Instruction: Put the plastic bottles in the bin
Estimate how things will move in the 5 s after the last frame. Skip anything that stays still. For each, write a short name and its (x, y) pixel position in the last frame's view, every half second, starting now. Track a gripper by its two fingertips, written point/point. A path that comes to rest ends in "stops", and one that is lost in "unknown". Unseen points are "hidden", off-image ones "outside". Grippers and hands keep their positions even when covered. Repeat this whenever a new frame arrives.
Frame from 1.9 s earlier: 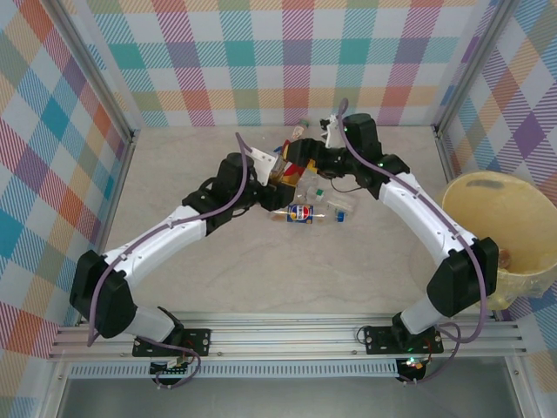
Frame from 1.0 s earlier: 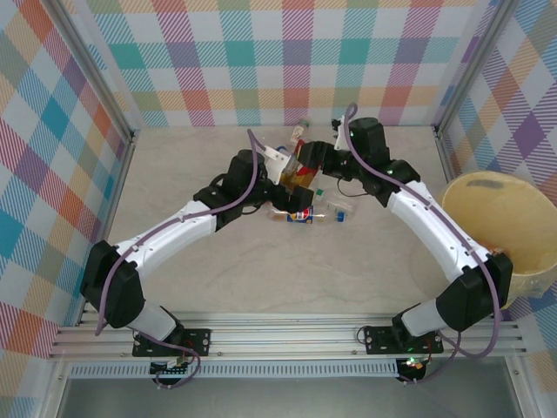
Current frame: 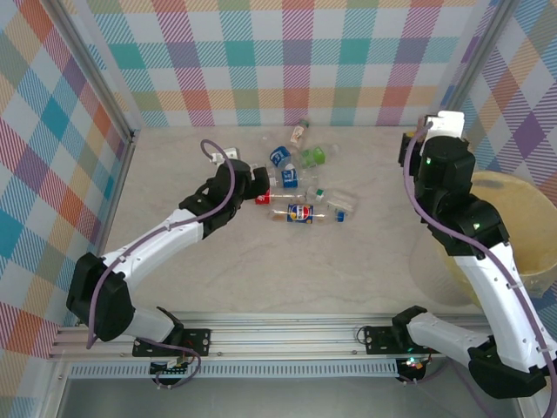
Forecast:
amber bottle with red label: (431, 144) (503, 160) (530, 197) (509, 253) hidden (501, 254) stops
Pepsi bottle with blue cap: (306, 213) (306, 213) (306, 213) (306, 213) (306, 213) (306, 213) (306, 213) (306, 213) (306, 218) (307, 226) (312, 245)
cola bottle with red cap: (269, 194) (269, 194) (269, 194) (269, 194) (269, 194) (269, 194) (269, 194) (269, 194) (269, 201) (269, 212) (273, 232)
clear square bottle with white label: (253, 178) (253, 178) (253, 178) (253, 178) (253, 178) (253, 178) (253, 178) (253, 178) (250, 183) (244, 195) (234, 213)
robot's left gripper: (226, 179)/(258, 172) (226, 172)/(258, 164) (226, 168)/(258, 160) (225, 169)/(258, 161) (218, 180)/(249, 169) (214, 191)/(243, 178) (225, 182)/(255, 178) (216, 169)/(244, 167) (231, 166)/(254, 163) (217, 194)/(238, 189) (197, 219)/(224, 204)
robot's right gripper: (416, 134)/(447, 137) (478, 137)/(512, 144) (510, 179)/(541, 192) (498, 195)/(542, 212) (469, 182)/(511, 203) (407, 158)/(438, 170) (361, 159)/(386, 165) (358, 158)/(384, 165) (358, 161)/(385, 168) (352, 162)/(378, 171) (327, 175)/(351, 175)

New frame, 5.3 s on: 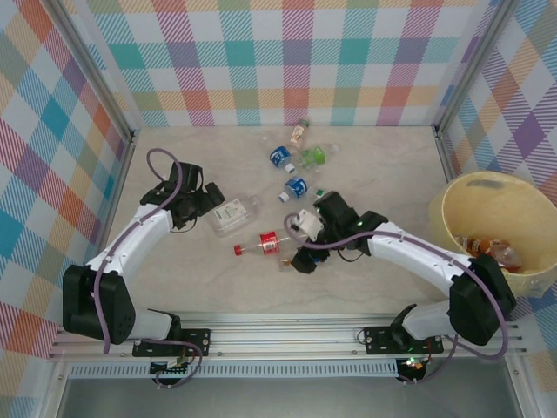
Pepsi bottle with blue cap: (315, 257) (319, 263) (322, 256) (323, 245) (332, 216) (359, 169) (418, 137) (483, 140) hidden hidden hidden
cola bottle with red cap: (275, 241) (274, 246) (267, 239) (263, 237) (263, 238) (265, 239) stops
robot's left gripper: (188, 215)/(215, 198) (189, 216)/(216, 200) (198, 216)/(225, 201) (208, 220)/(235, 207) (227, 219)/(255, 210) (243, 231)/(275, 232) (241, 242)/(272, 245) (240, 245)/(271, 249) (245, 246)/(275, 251) (246, 250)/(276, 254) (245, 253)/(275, 258)
robot's right gripper: (294, 260)/(310, 236) (302, 274)/(305, 246) (305, 264)/(308, 243) (301, 244)/(306, 232) (310, 206)/(319, 196) (347, 152)/(361, 146) (410, 117)/(429, 114) (478, 125)/(499, 128) (475, 166)/(496, 173) (455, 172)/(487, 183) (418, 158)/(456, 163)

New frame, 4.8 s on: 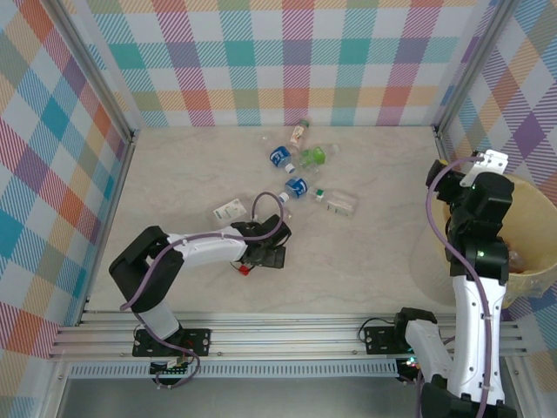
cola bottle with red cap: (267, 240) (269, 241) (273, 239) (278, 236) (284, 223) (290, 196) (299, 183) (304, 182) (317, 180) (341, 172) (384, 152)
robot's left gripper: (244, 253)/(274, 257) (246, 253)/(273, 258) (252, 253)/(271, 257) (259, 250)/(276, 253) (269, 243)/(285, 245) (277, 214)/(290, 214) (294, 201)/(302, 200) (301, 205)/(307, 204) (301, 204)/(312, 203) (263, 188)/(284, 186) (241, 201)/(268, 193)
robot's right gripper: (445, 162)/(481, 173) (392, 158)/(424, 156) (346, 161)/(372, 157) (332, 162)/(359, 166) (333, 164)/(361, 168) (323, 159)/(346, 166) (310, 155)/(324, 161) (299, 161)/(308, 163) (306, 158)/(313, 159) (339, 152)/(350, 152) (380, 134)/(396, 133)

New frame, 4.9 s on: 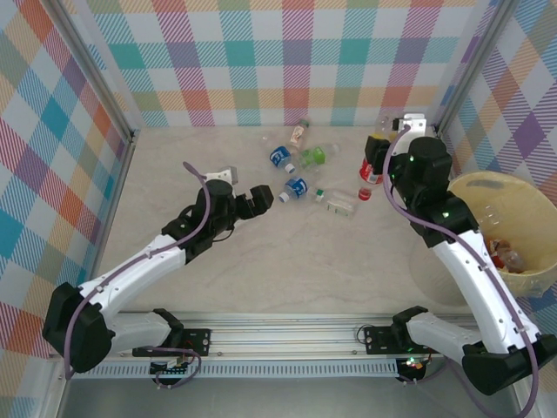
Pepsi bottle with blue cap: (477, 224) hidden (477, 224) (477, 224) (477, 224) (473, 222) (458, 213) (458, 213) hidden hidden hidden
cola bottle with red cap: (377, 155) (433, 135) (496, 148) hidden hidden hidden hidden hidden (477, 230) stops
robot's left gripper: (241, 199)/(268, 191) (240, 202)/(267, 194) (241, 203)/(269, 194) (252, 196)/(279, 188) (254, 198)/(282, 190) (252, 201)/(280, 193) (238, 198)/(269, 191) (221, 186)/(252, 187) (225, 190)/(250, 204) (213, 204)/(235, 220) (217, 208)/(236, 225)
robot's right gripper: (374, 136)/(389, 135) (428, 119)/(447, 120) (500, 133)/(521, 139) (511, 173)/(530, 179) (485, 192)/(515, 203) (472, 189)/(505, 203) (443, 166)/(480, 185) (401, 152)/(431, 160) (389, 154)/(418, 157) stops

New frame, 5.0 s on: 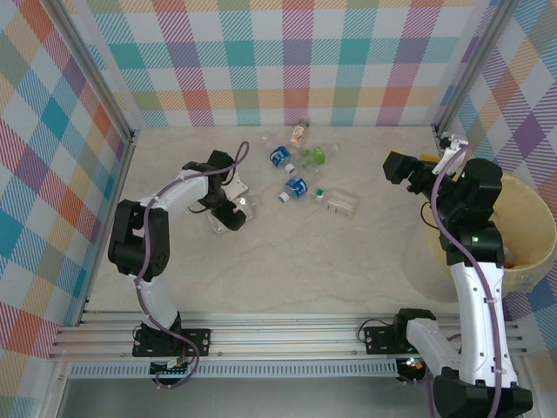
clear square bottle with white label: (233, 213) (247, 218) (257, 226) (259, 226) (260, 226) (269, 213) (285, 187) (301, 170) (306, 172) (320, 168) (375, 154)
robot's left gripper: (217, 208)/(236, 225) (237, 211)/(261, 216) (243, 219)/(273, 223) (239, 230)/(268, 238) (244, 236)/(266, 243) (248, 227)/(271, 233) (266, 196)/(289, 206) (283, 182)/(305, 195) (288, 184)/(309, 197) (293, 180)/(319, 197) (259, 162)/(292, 171)
robot's right gripper: (390, 152)/(420, 155) (372, 159)/(400, 157) (330, 173)/(355, 163) (334, 169)/(362, 159) (336, 168)/(365, 158) (328, 170)/(355, 163) (314, 163)/(335, 167) (299, 157)/(320, 163) (301, 157)/(313, 160) (314, 156)/(328, 157) (368, 142)/(390, 141)

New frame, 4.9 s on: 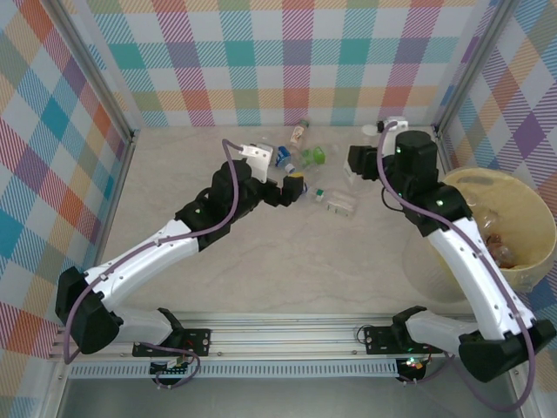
clear square bottle with white label: (361, 157) (433, 141) (507, 159) (525, 206) (510, 212) (505, 213) hidden hidden (500, 209) (477, 196) hidden
bin with yellow liner: (481, 235) (481, 235) (481, 235) (481, 235) (481, 235) (481, 235) (481, 235) (481, 235) (479, 234) (449, 225) (407, 218)
robot's left gripper: (268, 163)/(299, 175) (250, 169)/(283, 173) (250, 172)/(283, 175) (255, 175)/(288, 178) (255, 178)/(287, 181) (253, 180)/(286, 183) (253, 180)/(285, 183) (250, 180)/(283, 182) (243, 180)/(276, 179) (236, 182)/(268, 178) (245, 185)/(276, 180)
robot's right gripper: (354, 148)/(374, 147) (418, 134)/(445, 134) (486, 151)/(516, 156) (504, 191)/(530, 197) (492, 201)/(536, 210) (495, 201)/(539, 214) (485, 196)/(527, 213) (459, 179)/(498, 201) (422, 174)/(450, 196) (349, 160)/(378, 172) (325, 167)/(356, 173)

